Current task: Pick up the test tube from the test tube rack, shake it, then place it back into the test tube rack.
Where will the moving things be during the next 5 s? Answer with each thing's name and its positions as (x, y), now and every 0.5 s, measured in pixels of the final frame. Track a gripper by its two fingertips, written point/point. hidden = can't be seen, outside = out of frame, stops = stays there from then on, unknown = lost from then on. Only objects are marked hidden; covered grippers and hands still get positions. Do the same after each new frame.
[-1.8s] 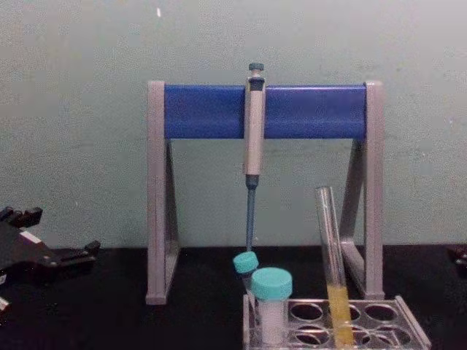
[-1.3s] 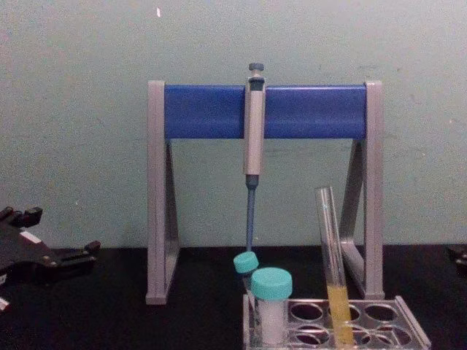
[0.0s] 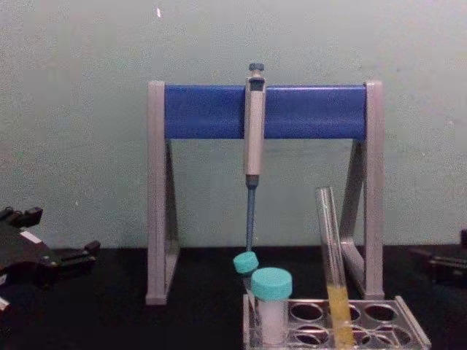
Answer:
glass test tube with yellow liquid: (335, 276) (335, 276) (335, 276) (335, 276) (335, 276) (337, 272) (339, 267) (345, 244) (356, 195) (365, 164) (370, 170)
robot's right gripper: (414, 257)/(464, 235) (348, 251)/(390, 230) (310, 257)/(350, 235) (302, 269)/(341, 247) (303, 269)/(340, 248) (312, 263)/(332, 251) (320, 259)/(329, 254) (326, 237)/(336, 231) (342, 187)/(353, 182) (339, 136)/(349, 132) (372, 152)/(383, 147)

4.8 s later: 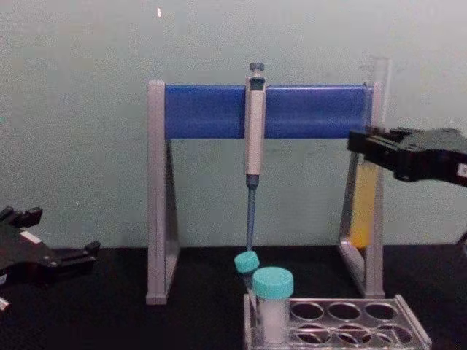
glass test tube with yellow liquid: (369, 152) (370, 195) (344, 170) (390, 182) (341, 193) (342, 182) (344, 176) (352, 188) (359, 195) (361, 181) (363, 167)
robot's right gripper: (354, 137)/(365, 133) (351, 176)/(362, 172) (329, 153)/(339, 149) (372, 163)/(383, 159) (323, 173)/(334, 170) (320, 155)/(330, 151) (330, 155)/(340, 151) (369, 154)/(380, 150) (325, 173)/(335, 168) (338, 146)/(349, 142) (347, 150)/(358, 146)

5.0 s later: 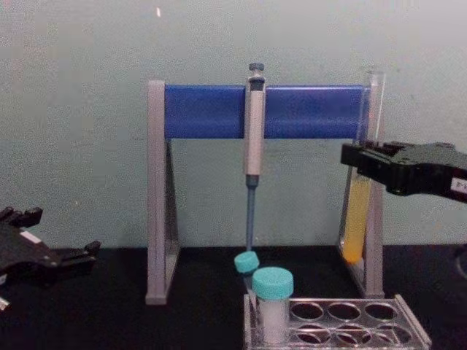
glass test tube with yellow liquid: (363, 167) (363, 170) (362, 183) (356, 209) (354, 223) (352, 243) (351, 261) (350, 273) (349, 275) (342, 275) (339, 276)
robot's right gripper: (347, 150)/(358, 146) (346, 150)/(357, 146) (345, 165)/(355, 160) (337, 191)/(347, 186) (337, 203)/(348, 198) (334, 226)/(344, 221) (334, 245)/(344, 240) (334, 256)/(344, 250) (333, 259)/(343, 254) (327, 262)/(347, 252) (317, 267)/(356, 247)

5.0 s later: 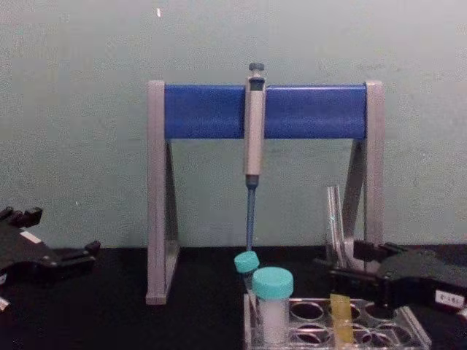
robot's right gripper: (317, 267)/(356, 247) (319, 243)/(362, 222) (403, 194)/(456, 177) outside (465, 340)/outside stops

